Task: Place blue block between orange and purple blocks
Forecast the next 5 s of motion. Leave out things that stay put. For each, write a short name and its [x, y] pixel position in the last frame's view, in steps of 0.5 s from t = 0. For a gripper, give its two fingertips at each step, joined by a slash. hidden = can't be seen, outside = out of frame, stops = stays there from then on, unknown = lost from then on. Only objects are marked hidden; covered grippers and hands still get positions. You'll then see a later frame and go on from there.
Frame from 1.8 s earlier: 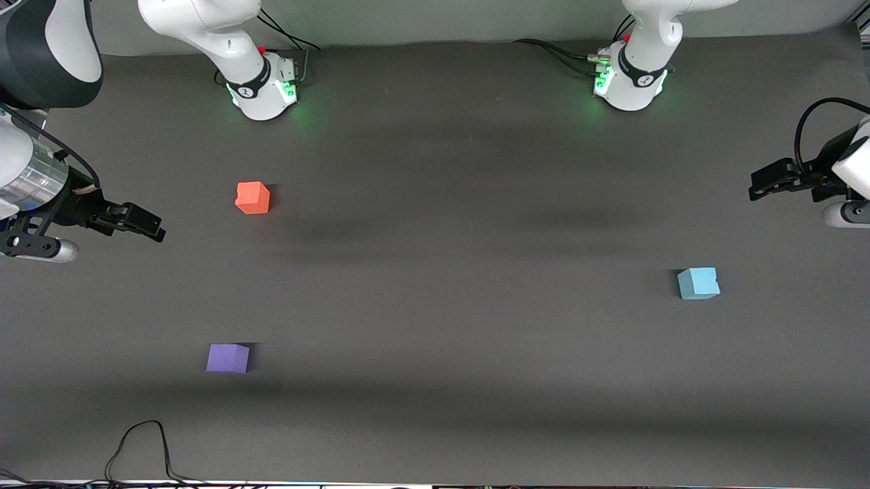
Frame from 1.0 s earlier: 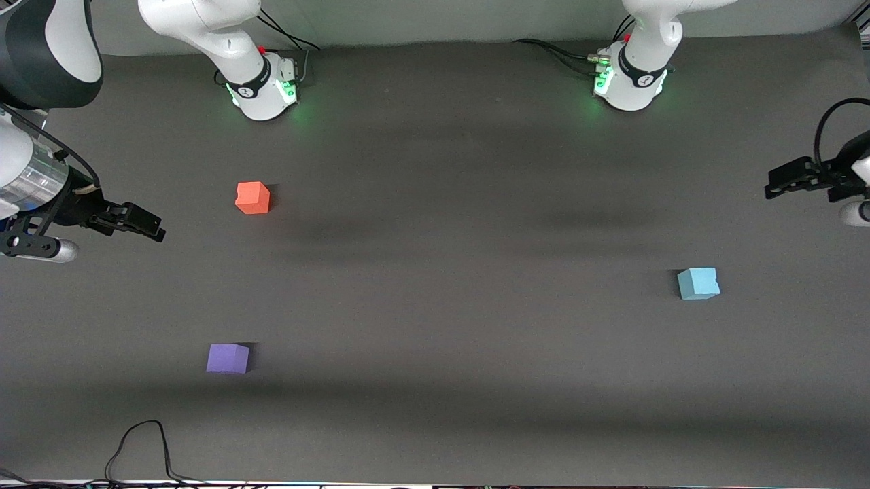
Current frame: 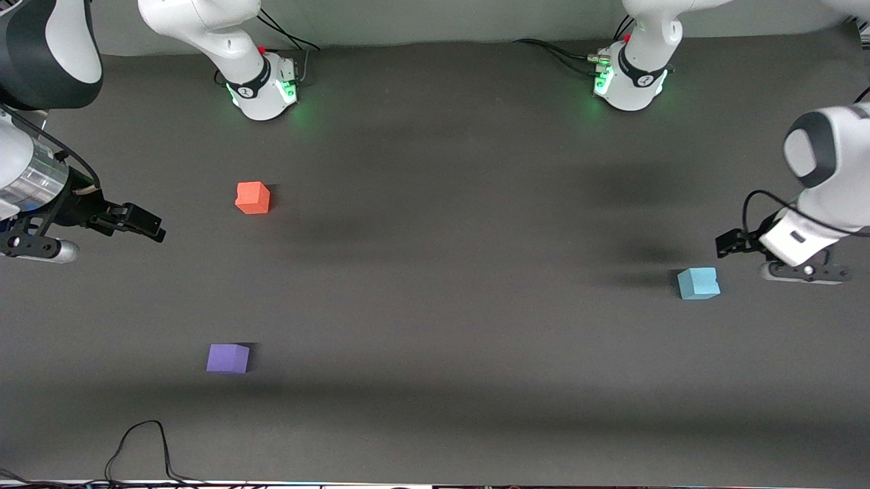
light blue block: [699, 283] [699, 283] [699, 283] [685, 276] [671, 269] [661, 264] hidden hidden [416, 246] stops
robot's left gripper: [721, 255]/[766, 257] [696, 280]/[736, 282] [682, 283]/[719, 285] [688, 286]/[711, 287] [710, 279]/[734, 280] [603, 258]/[628, 257] [454, 247]/[476, 244] [407, 247]/[427, 245] [401, 249]/[427, 246] [411, 258]/[449, 251] [544, 269]/[590, 263]
robot's right gripper: [115, 231]/[161, 237] [115, 231]/[161, 237] [115, 231]/[161, 237] [115, 231]/[160, 237] [115, 231]/[160, 237] [114, 231]/[160, 237] [114, 231]/[160, 237] [114, 231]/[160, 237] [114, 231]/[160, 237] [123, 231]/[168, 236] [233, 226]/[280, 220]

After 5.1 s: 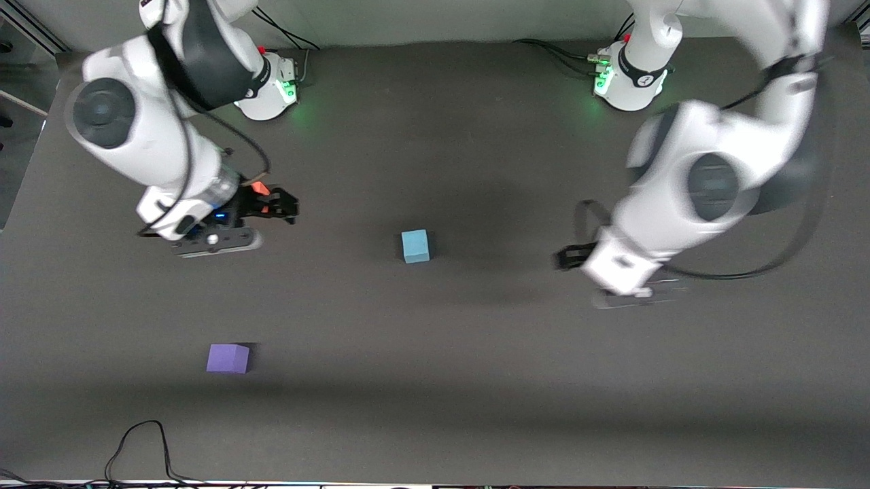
light blue block: [416, 246] [416, 246] hidden hidden [414, 247] [355, 249] [286, 255] [255, 264] [246, 268] stops
robot's left gripper: [569, 266]/[617, 260] [709, 233]/[759, 232] [736, 208]/[790, 208] [746, 201]/[803, 202] stops
robot's right gripper: [245, 225]/[292, 219] [330, 238]/[374, 230] [391, 254]/[430, 247] [398, 247]/[433, 242] [398, 247]/[425, 244] [367, 248]/[389, 248] [232, 248]/[254, 251] [229, 260]/[248, 262] [236, 267]/[254, 269] [227, 268]/[260, 269] [181, 251]/[217, 248]

